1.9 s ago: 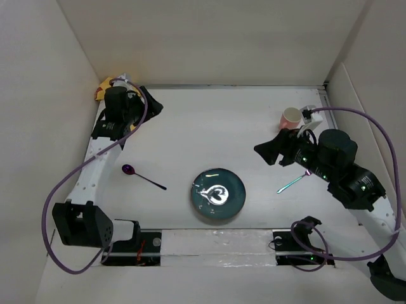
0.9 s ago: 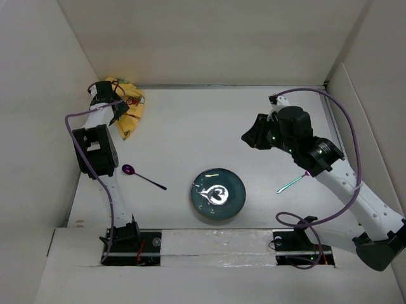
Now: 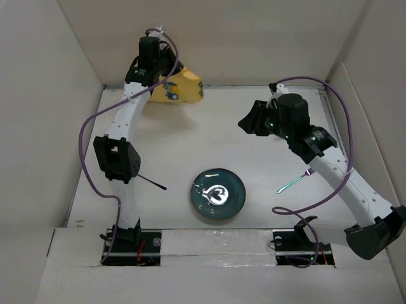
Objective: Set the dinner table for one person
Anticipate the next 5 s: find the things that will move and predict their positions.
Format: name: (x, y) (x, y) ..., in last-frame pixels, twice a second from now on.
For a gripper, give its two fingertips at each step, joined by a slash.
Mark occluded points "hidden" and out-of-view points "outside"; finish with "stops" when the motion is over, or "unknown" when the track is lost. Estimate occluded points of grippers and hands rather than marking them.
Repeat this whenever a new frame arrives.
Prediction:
yellow car-print placemat: (174, 86) (208, 101) (200, 138) (200, 139) (199, 139) (199, 138) (198, 137) (209, 105) (210, 100) (209, 114) (210, 127)
robot's left gripper: (180, 66)/(182, 65) (147, 52)/(148, 51) (161, 89)/(161, 88) (163, 96)/(164, 94) (161, 94)/(162, 93) (154, 93)/(155, 92) (155, 93)/(156, 92) (150, 76)/(151, 75) (118, 61)/(120, 60) (147, 97)/(150, 95) (134, 111)/(144, 104)
robot's right gripper: (238, 122)/(246, 123) (238, 111)/(255, 114) (242, 143)/(258, 148) (245, 140)/(254, 145) (249, 139)/(258, 144) (249, 142)/(256, 145) (248, 139)/(248, 139) (269, 100)/(269, 100) (295, 79)/(295, 79) (261, 102)/(261, 102) (264, 103)/(264, 103)

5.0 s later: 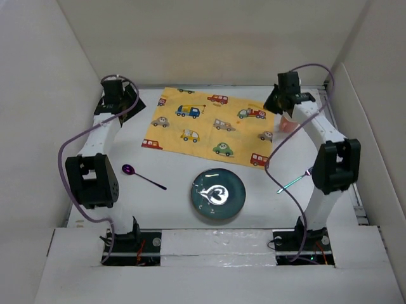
yellow car-print placemat: (210, 127) (210, 127) (210, 127) (210, 127) (211, 130) (211, 130) (210, 130) (207, 133) stops
robot's left gripper: (134, 113)/(144, 106) (137, 143)/(147, 138) (138, 146)/(144, 144) (141, 144)/(142, 144) (142, 157)/(143, 156) (138, 155)/(149, 150) (148, 155)/(152, 153) (144, 164)/(148, 163) (144, 128)/(146, 128) (186, 127)/(190, 127) (183, 135)/(188, 135)
robot's right gripper: (265, 108)/(265, 108) (261, 143)/(269, 147) (262, 148)/(269, 152) (261, 147)/(268, 151) (261, 148)/(268, 152) (264, 148)/(272, 153) (263, 145)/(271, 151) (262, 141)/(270, 146) (272, 118)/(272, 118) (301, 112)/(309, 119) (301, 122)/(301, 122)

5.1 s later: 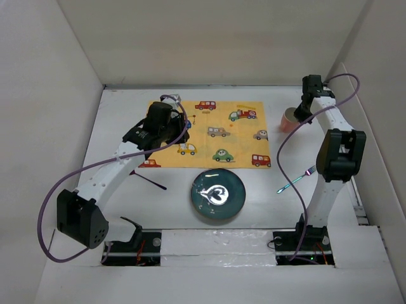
pink mug: (291, 120) (268, 98) (257, 98) (256, 103) stops
dark teal plate: (218, 194) (218, 194) (218, 194) (218, 194) (218, 194) (218, 194) (218, 193) (216, 179) (211, 156) (197, 126) (196, 133)
robot's left gripper: (182, 136)/(189, 136) (181, 136)/(191, 136) (181, 137)/(191, 137) (181, 138)/(191, 138) (182, 137)/(191, 137) (188, 126)/(190, 126) (187, 125)/(192, 125) (186, 126)/(191, 125) (170, 104)/(179, 103) (176, 113)/(184, 112) (176, 118)/(185, 118)
robot's right gripper: (301, 121)/(301, 121) (279, 81)/(279, 81) (268, 99)/(268, 99) (266, 103)/(267, 103) (261, 95)/(269, 99) (258, 132)/(264, 134) (243, 192)/(252, 196) (234, 195)/(234, 195) (228, 153)/(228, 153) (212, 133)/(212, 133) (207, 135)/(213, 141)

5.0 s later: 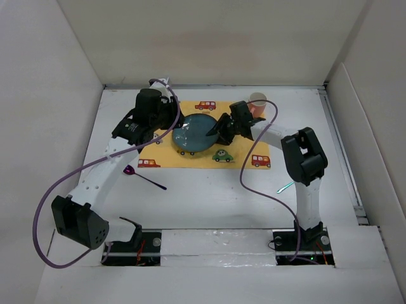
iridescent fork: (298, 179) (298, 179) (298, 179) (297, 179) (287, 175) (230, 154) (173, 133) (161, 135) (161, 137) (162, 138) (164, 140)
robot's left gripper: (176, 118)/(185, 118) (182, 125)/(184, 125) (191, 150)/(196, 150) (195, 156)/(200, 157) (192, 153)/(197, 154) (184, 121)/(190, 121) (165, 122)/(172, 122) (167, 132)/(174, 131) (169, 132)/(177, 132) (170, 133)/(177, 132) (165, 126)/(173, 125)
robot's right gripper: (207, 135)/(213, 141) (237, 129)/(238, 130) (295, 162)/(302, 169) (297, 174)/(302, 179) (300, 176)/(300, 176) (224, 108)/(224, 108) (169, 127)/(169, 127) (160, 130)/(160, 130) (162, 133)/(162, 133) (161, 134)/(162, 135) (165, 142)/(165, 142)

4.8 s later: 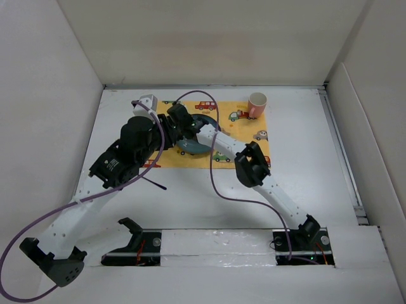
purple spoon: (143, 177) (143, 177) (143, 177) (146, 180) (167, 175) (207, 152) (237, 136) stops
robot's left gripper: (169, 131)/(177, 131) (155, 118)/(164, 117) (152, 121)/(162, 120) (152, 121)/(162, 120) (146, 103)/(160, 101) (186, 120)/(199, 120) (189, 120)/(199, 120) (170, 128)/(175, 126) (168, 129)/(173, 128) (165, 121)/(169, 120) (168, 122)/(172, 121)
robot's right gripper: (164, 138)/(164, 138) (145, 163)/(151, 161) (142, 177)/(149, 172) (144, 179)/(144, 179) (166, 166)/(166, 166) (233, 129)/(233, 129) (239, 135)/(239, 135) (235, 125)/(245, 127) (242, 137)/(242, 137) (237, 144)/(237, 144) (229, 151)/(229, 151)

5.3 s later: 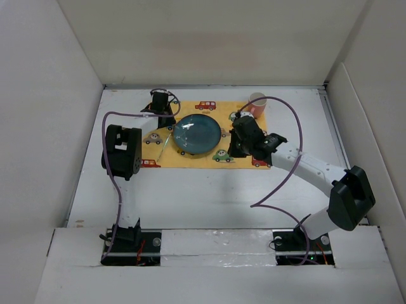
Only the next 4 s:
robot's left gripper: (167, 123)/(172, 122) (169, 119)/(174, 118) (159, 129)/(161, 129) (162, 147)/(168, 146) (163, 145)/(166, 144) (163, 144)/(165, 144) (162, 143)/(164, 142) (158, 141)/(163, 139) (131, 101)/(145, 95)
robot's right gripper: (229, 151)/(229, 151) (228, 153)/(228, 153) (228, 155)/(228, 155) (231, 155)/(231, 155) (233, 156)/(233, 156) (235, 155)/(235, 155) (236, 154)/(237, 154) (235, 153)/(239, 153) (286, 97)/(299, 104)

